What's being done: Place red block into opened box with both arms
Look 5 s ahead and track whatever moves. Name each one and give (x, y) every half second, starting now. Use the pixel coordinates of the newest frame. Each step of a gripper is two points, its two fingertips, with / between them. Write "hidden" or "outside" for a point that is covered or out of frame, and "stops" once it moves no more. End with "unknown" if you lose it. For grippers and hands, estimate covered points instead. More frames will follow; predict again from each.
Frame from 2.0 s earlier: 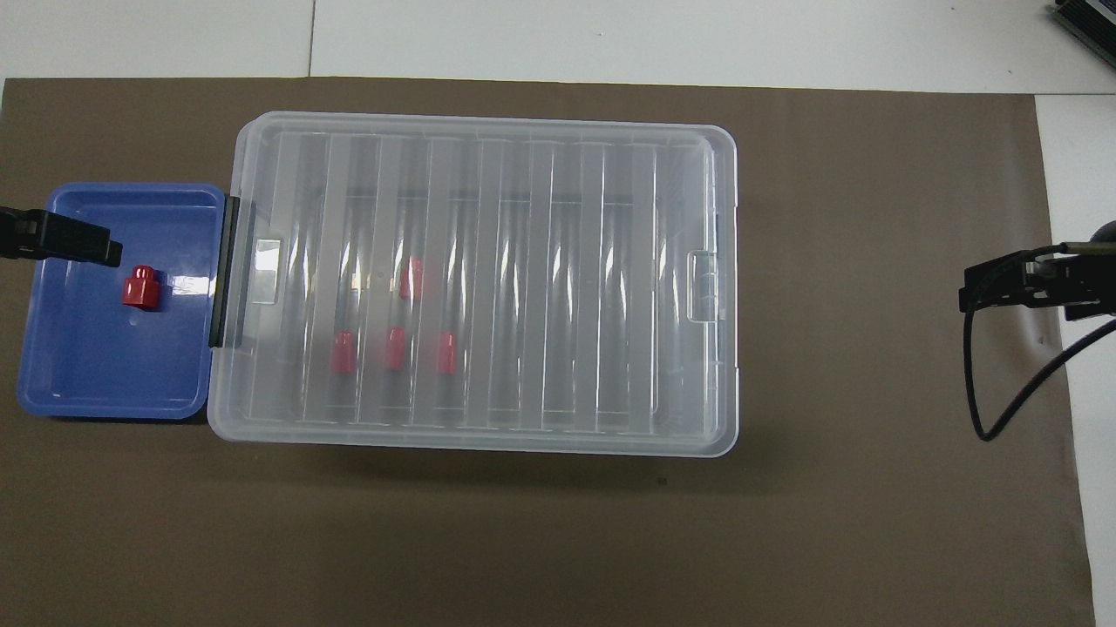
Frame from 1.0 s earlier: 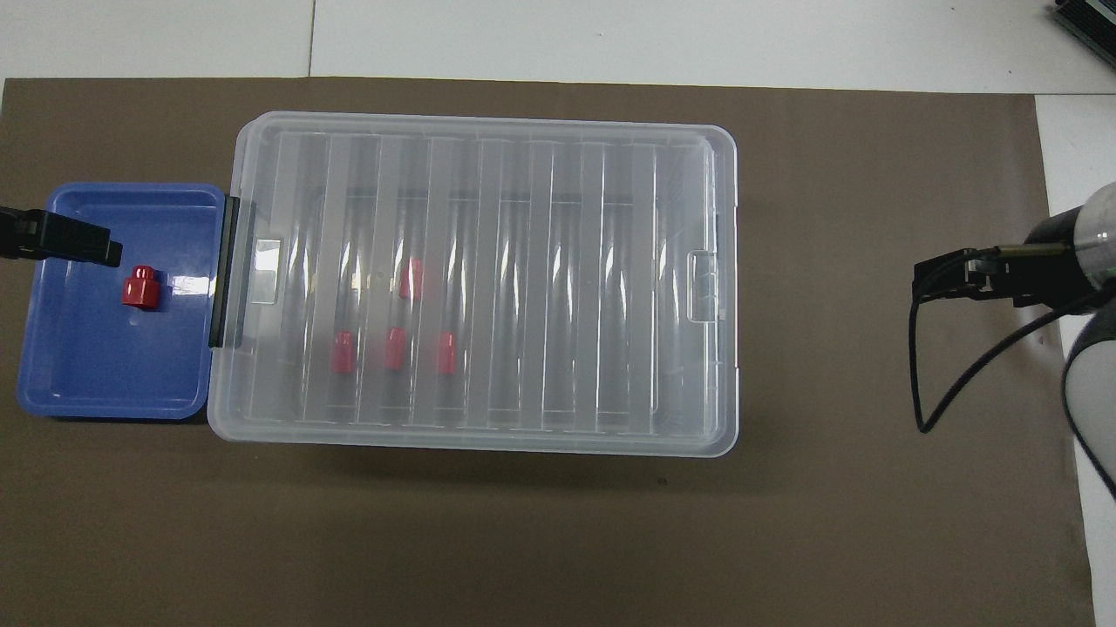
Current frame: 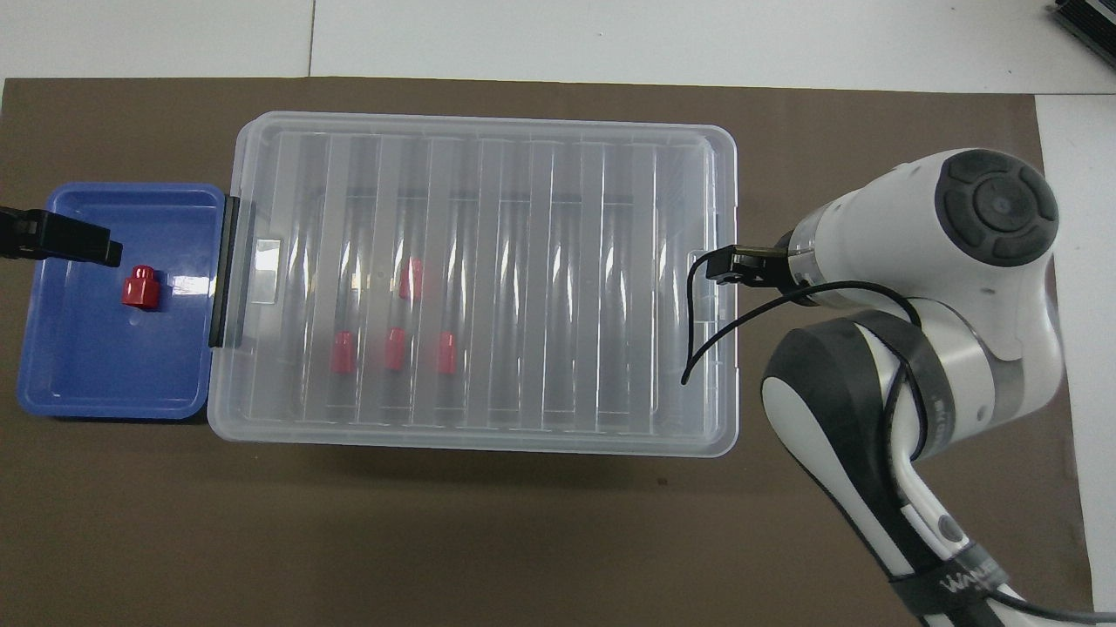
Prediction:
clear plastic box lid: (481, 282) (481, 282) (481, 282) (481, 282) (515, 282) (561, 282) (603, 284) (648, 289) (666, 291) stops
robot's left gripper: (106, 252)/(9, 245) (106, 252)/(9, 245) (106, 252)/(9, 245) (106, 252)/(9, 245) (106, 252)/(9, 245) (108, 253)/(11, 246) (96, 274)/(1, 270) (68, 251)/outside (106, 233)/(27, 228) (138, 274)/(70, 275) (153, 290)/(87, 294)
robot's right gripper: (804, 286)/(729, 275) (785, 290)/(712, 281) (784, 292)/(712, 284) (791, 292)/(719, 286) (825, 283)/(753, 281) (867, 274)/(796, 279) (905, 271)/(835, 282) (953, 279)/(885, 297) (966, 283)/(900, 304) (973, 282)/(902, 301) (1001, 285)/(914, 288)

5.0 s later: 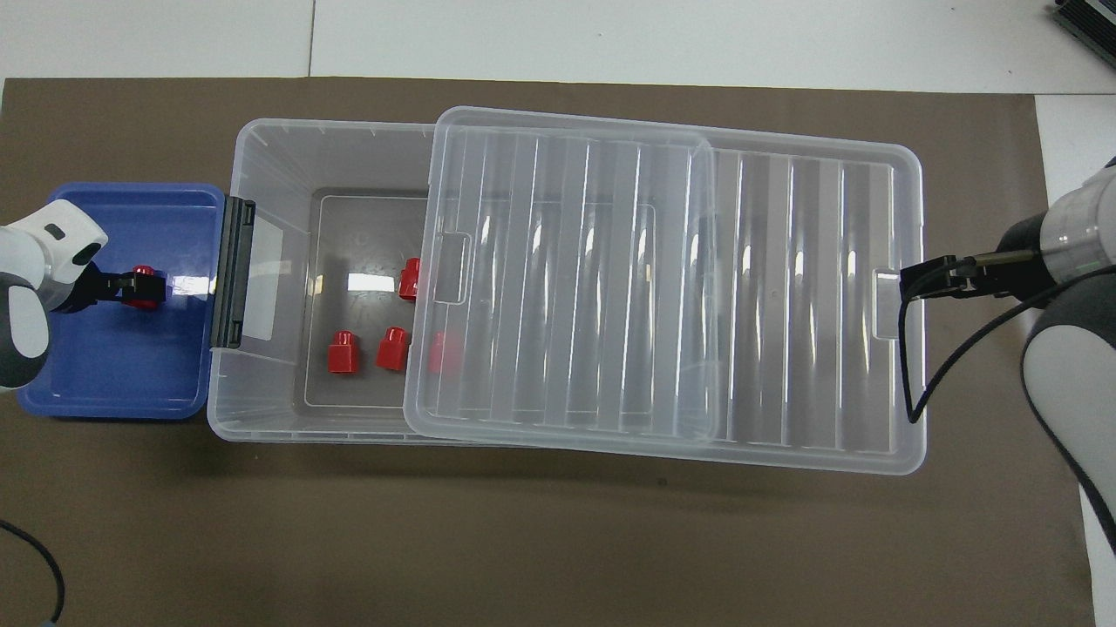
red block: (141, 287) (141, 287) (140, 284) (107, 243) (198, 211) (327, 207) (331, 231) (341, 237) (354, 242) stops
robot's left gripper: (153, 290)/(87, 294) (161, 296)/(98, 299) (150, 296)/(127, 297) (111, 257)/(85, 257) (191, 217)/(163, 225) (352, 209)/(326, 218) (346, 239)/(322, 245) (357, 254)/(335, 258) (364, 252)/(343, 257) stops
robot's right gripper: (1000, 286)/(912, 289) (1077, 280)/(977, 274) (1081, 293)/(982, 285) (1074, 301)/(975, 294) (1072, 302)/(973, 295) (1072, 302)/(973, 295) (1070, 302)/(971, 295) (1070, 302)/(971, 295) (1070, 302)/(971, 295) (1070, 302)/(971, 295) (1037, 281)/(974, 277)

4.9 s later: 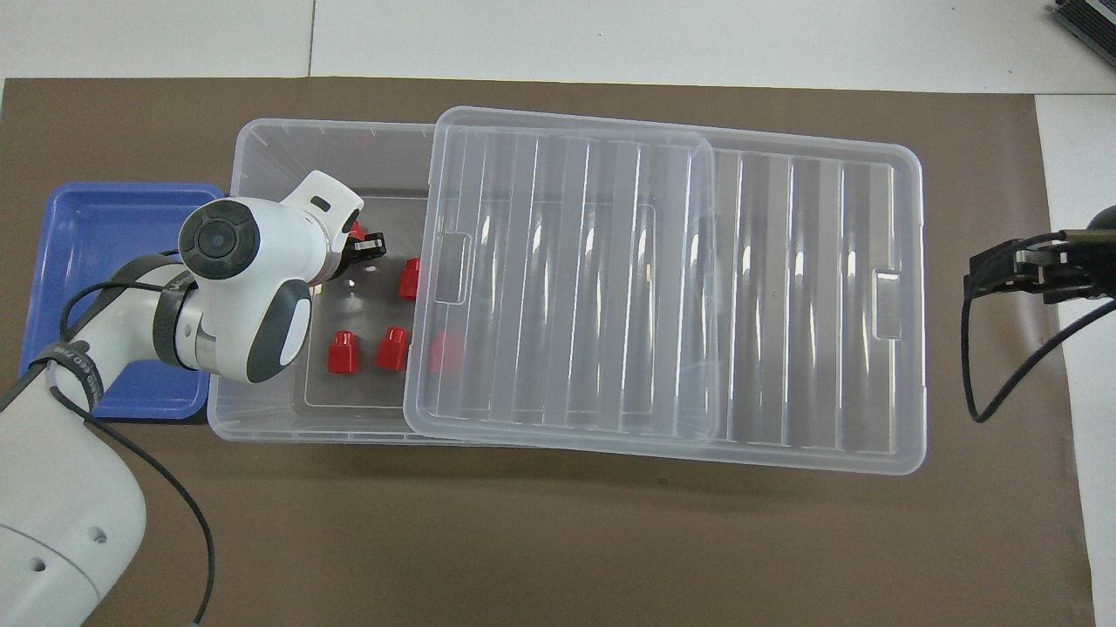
clear plastic box lid: (671, 291) (671, 291) (671, 291) (671, 291) (671, 291) (663, 289) (630, 289) (605, 287) (587, 287) (551, 285) (493, 284)
robot's left gripper: (364, 248)/(343, 253) (373, 247)/(329, 256) (366, 239)/(319, 249) (331, 229)/(270, 241) (270, 225)/(186, 236) (123, 246)/(34, 232) (131, 257)/(45, 237) (80, 259)/outside (111, 276)/(24, 252) (124, 270)/(37, 244) (115, 287)/(26, 259)
robot's right gripper: (1049, 290)/(973, 285) (990, 255)/(987, 254) (973, 209)/(972, 209) (941, 187)/(940, 187) (933, 180)/(933, 180) (915, 184)/(915, 184) (879, 193)/(878, 193) (858, 215)/(857, 215) (838, 244)/(837, 244) (788, 257)/(788, 257) (751, 269)/(750, 269)

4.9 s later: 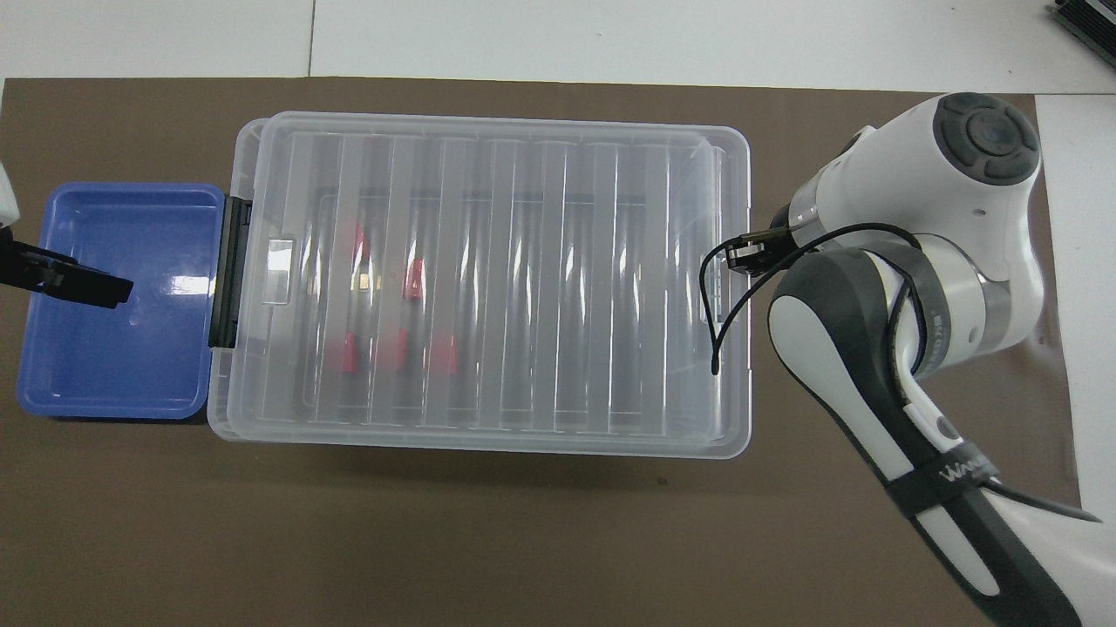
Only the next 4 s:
robot's left gripper: (119, 285)/(31, 257) (106, 287)/(15, 258) stops
robot's right gripper: (755, 267)/(754, 267) (740, 273)/(739, 273) (739, 273)/(738, 273) (757, 279)/(757, 279) (853, 274)/(849, 274) (985, 285)/(921, 275) (1079, 295)/(976, 279) (1085, 308)/(981, 291) (1074, 318)/(972, 301)

